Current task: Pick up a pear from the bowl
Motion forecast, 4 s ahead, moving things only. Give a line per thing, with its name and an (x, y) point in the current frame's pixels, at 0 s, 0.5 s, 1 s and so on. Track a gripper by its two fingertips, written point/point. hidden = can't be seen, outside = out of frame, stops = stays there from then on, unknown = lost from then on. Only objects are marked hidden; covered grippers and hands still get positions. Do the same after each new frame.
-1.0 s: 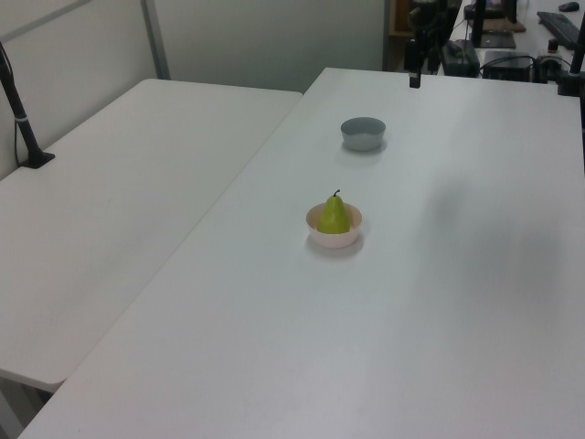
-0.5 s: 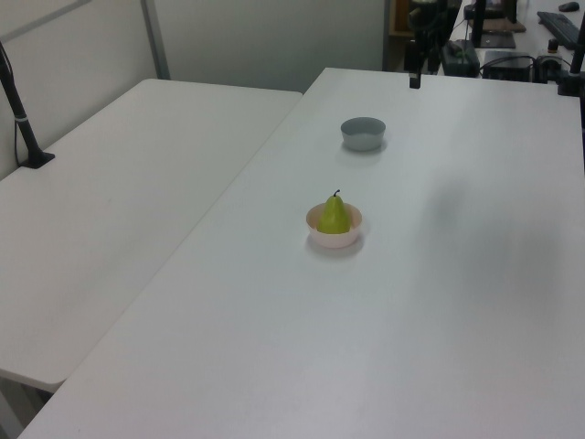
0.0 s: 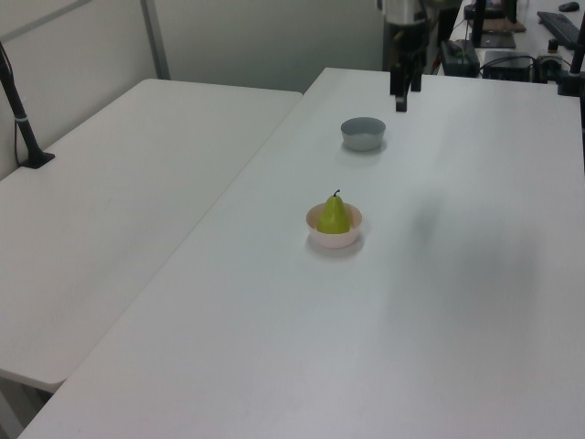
green pear: (334, 218) (334, 218) (334, 218) (334, 218) (332, 218) (324, 180) (359, 141) (388, 142) (390, 165)
gripper: (415, 94)/(402, 112) (366, 140)/(353, 161) (348, 180)/(338, 205) (344, 206)/(335, 232) (341, 211)/(333, 232) (332, 177)/(323, 197) (368, 137)/(357, 153) (398, 134)/(387, 149) (400, 157)/(391, 174)

